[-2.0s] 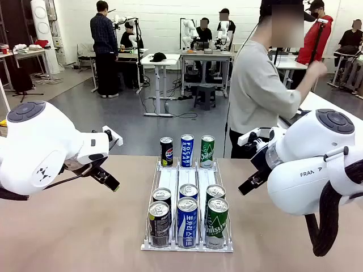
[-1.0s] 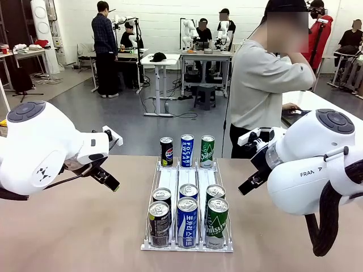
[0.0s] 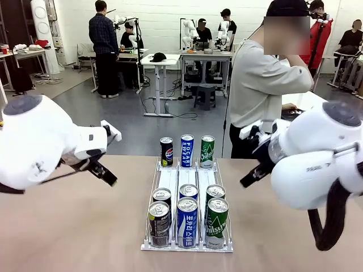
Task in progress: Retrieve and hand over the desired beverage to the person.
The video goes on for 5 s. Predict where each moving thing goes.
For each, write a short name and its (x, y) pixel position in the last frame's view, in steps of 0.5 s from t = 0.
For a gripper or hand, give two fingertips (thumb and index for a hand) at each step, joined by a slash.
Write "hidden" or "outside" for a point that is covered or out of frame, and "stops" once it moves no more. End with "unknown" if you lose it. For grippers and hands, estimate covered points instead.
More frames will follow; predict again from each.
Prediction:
black serving tray: (314, 123) (314, 123) (314, 123) (314, 123) (310, 109) (299, 107) (284, 110) (246, 110) (208, 109) (197, 109) (196, 110)
hand on the left: (284, 50)/(280, 56) (286, 52)/(288, 49) (314, 104)/(317, 106) (325, 130)/(328, 135) (325, 116)/(324, 121) (298, 113)/(296, 118) (259, 109)/(257, 116) (210, 103)/(207, 110) (173, 99)/(169, 106) (162, 100)/(159, 106) (160, 100)/(158, 106)
hand on the right: (291, 108)/(297, 108) (290, 108)/(296, 110) (289, 108)/(295, 111) (288, 108)/(295, 110) (290, 97)/(297, 100) (287, 94)/(294, 97) (291, 98)/(299, 104) (269, 102)/(277, 109) (241, 102)/(245, 110) (235, 103)/(236, 112) (237, 105)/(237, 113)
robot's left gripper: (114, 185)/(96, 171) (99, 126)/(79, 111) (95, 95)/(73, 79) (97, 99)/(75, 82) (76, 98)/(60, 93) (16, 96)/(1, 99) (2, 100)/outside stops
robot's right gripper: (261, 173)/(242, 186) (311, 122)/(285, 139) (329, 102)/(300, 121) (331, 101)/(301, 120) (359, 118)/(338, 125) outside outside stops

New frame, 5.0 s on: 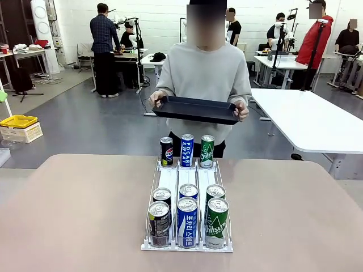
black serving tray: (196, 110) (195, 108) (187, 105) stops
green Chilsung Cider can: (207, 151) (207, 151) (207, 151) (207, 151) (207, 151) (207, 151) (207, 151) (207, 151) (208, 133) (209, 110) (211, 87)
hand on the left: (160, 100)/(158, 106) (154, 98)/(151, 105) (147, 97)/(143, 104) (144, 98)/(141, 105) (146, 98)/(143, 106) (149, 99)/(146, 106) stops
hand on the right: (237, 105)/(237, 113) (234, 101)/(234, 110) (226, 98)/(227, 107) (224, 98)/(225, 106) (226, 98)/(227, 106) (224, 107)/(222, 113) (218, 120)/(212, 124) (212, 134)/(202, 136) (212, 117)/(201, 119) (214, 92)/(202, 94) (216, 67)/(203, 70)

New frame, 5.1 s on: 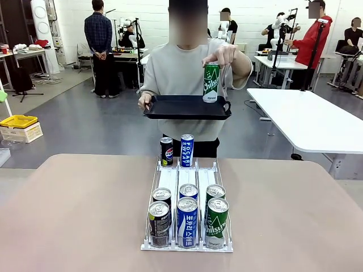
green Chilsung Cider can: (211, 82) (209, 106) (208, 129) (207, 142) (207, 148) (207, 151) stops
hand on the left: (150, 100)/(147, 108) (150, 100)/(147, 108) (150, 100)/(147, 108) (149, 100)/(146, 108) (147, 100)/(145, 108) (146, 101)/(143, 108) (143, 103)/(141, 110) (145, 101)/(142, 109) (149, 100)/(146, 108) stops
hand on the right: (216, 62)/(203, 65) (214, 86)/(201, 89) (212, 111)/(200, 114) (215, 115)/(207, 120) (220, 106)/(221, 115) (222, 101)/(227, 111) (220, 101)/(222, 110) (221, 100)/(223, 109) (225, 100)/(227, 108) outside outside
robot's right gripper: outside outside outside outside (339, 147)/(307, 146) (260, 164)/(223, 162) (249, 161)/(213, 159) (247, 163)/(212, 160) (241, 187)/(205, 184) (237, 202)/(202, 199) (236, 208)/(202, 205)

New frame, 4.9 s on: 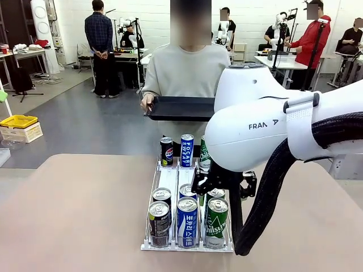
black serving tray: (189, 109) (189, 109) (189, 109) (189, 109) (189, 109) (189, 109) (189, 109) (189, 108) (189, 112) (189, 116) (189, 121)
green Chilsung Cider can: (216, 223) (216, 223) (216, 223) (216, 223) (216, 223) (217, 223) (218, 217) (234, 167) (228, 141) (222, 115) (219, 100)
green Chilsung Cider can: (214, 208) (214, 208) (214, 208) (214, 208) (214, 208) (214, 208) (214, 210) (216, 223) stops
hand on the left: (151, 101)/(149, 109) (151, 101)/(149, 109) (151, 100)/(149, 108) (151, 100)/(149, 108) (151, 100)/(149, 108) (151, 100)/(148, 108) (151, 100)/(148, 108) (151, 100)/(149, 108) (149, 101)/(145, 110) (146, 102)/(141, 113) (142, 106)/(137, 118)
robot's right gripper: (236, 208)/(202, 205) (236, 211)/(203, 208) (240, 215)/(206, 212) (239, 219)/(205, 216) (219, 220)/(216, 220) (217, 219)/(217, 219) (231, 215)/(210, 215) (253, 162)/(223, 163) (244, 86)/(215, 85) (235, 91)/(211, 88) (232, 92)/(209, 90)

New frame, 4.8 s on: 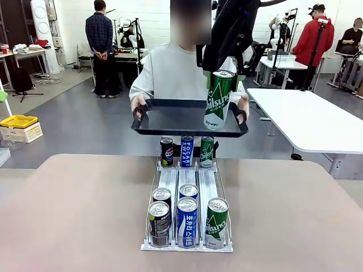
black serving tray: (189, 118) (187, 125) (186, 129) (185, 129) (185, 128) (188, 129) (189, 129) (189, 129) (189, 129) (189, 131) (189, 124)
green Chilsung Cider can: (219, 100) (218, 100) (218, 100) (218, 100) (219, 99) (217, 93) (213, 101) (213, 110) (214, 117) (215, 120) (214, 114)
hand on the left: (144, 103)/(139, 115) (140, 109)/(134, 121) (137, 114)/(131, 126) (136, 114)/(130, 127) (137, 112)/(130, 125) (138, 113)/(133, 125) (138, 113)/(134, 125) (138, 114)/(134, 125) (138, 114)/(134, 125) (139, 116)/(136, 127) (139, 110)/(137, 121)
hand on the right: (244, 98)/(240, 120) (245, 104)/(240, 126) (246, 106)/(240, 130) (245, 106)/(239, 129) (247, 107)/(240, 129) (250, 109)/(243, 131) (251, 108)/(243, 131) (251, 108)/(244, 131) (251, 109)/(244, 133) (251, 111)/(243, 135) (249, 108)/(242, 128)
robot's right gripper: (232, 92)/(209, 89) (232, 93)/(208, 90) (232, 92)/(209, 90) (232, 92)/(209, 90) (232, 91)/(210, 89) (228, 87)/(209, 84) (223, 94)/(206, 93) (223, 105)/(206, 104) (224, 111)/(208, 110) (230, 108)/(206, 107) (232, 105)/(205, 104)

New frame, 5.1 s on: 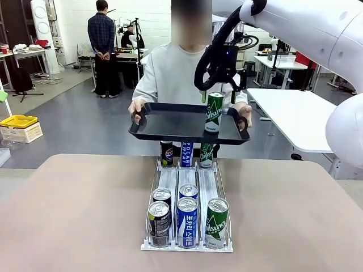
black serving tray: (189, 123) (191, 108) (190, 105) (189, 108) (188, 111) stops
green Chilsung Cider can: (214, 113) (213, 96) (208, 95) (207, 98) (206, 103) stops
black Pepsi can: (167, 152) (167, 152) (167, 152) (167, 152) (167, 152) (167, 152) (167, 152) (167, 152) (167, 152) (168, 146) (166, 110)
hand on the left: (140, 109)/(137, 120) (145, 98)/(142, 107) (149, 95)/(147, 103) (150, 98)/(148, 105) (150, 101)/(148, 108) (157, 105)/(151, 112) (165, 108)/(154, 115) (165, 124)/(164, 129) (164, 139)/(175, 142) (163, 134)/(175, 136) (161, 96)/(174, 100)
hand on the right: (248, 108)/(242, 127) (242, 99)/(238, 110) (235, 98)/(231, 107) (232, 102)/(229, 109) (231, 105)/(227, 113) stops
robot's right gripper: (232, 105)/(205, 104) (245, 77)/(213, 76) (294, 77)/(256, 75) (328, 152)/(292, 150) (328, 159)/(292, 156) (328, 159)/(292, 156) outside outside outside outside outside

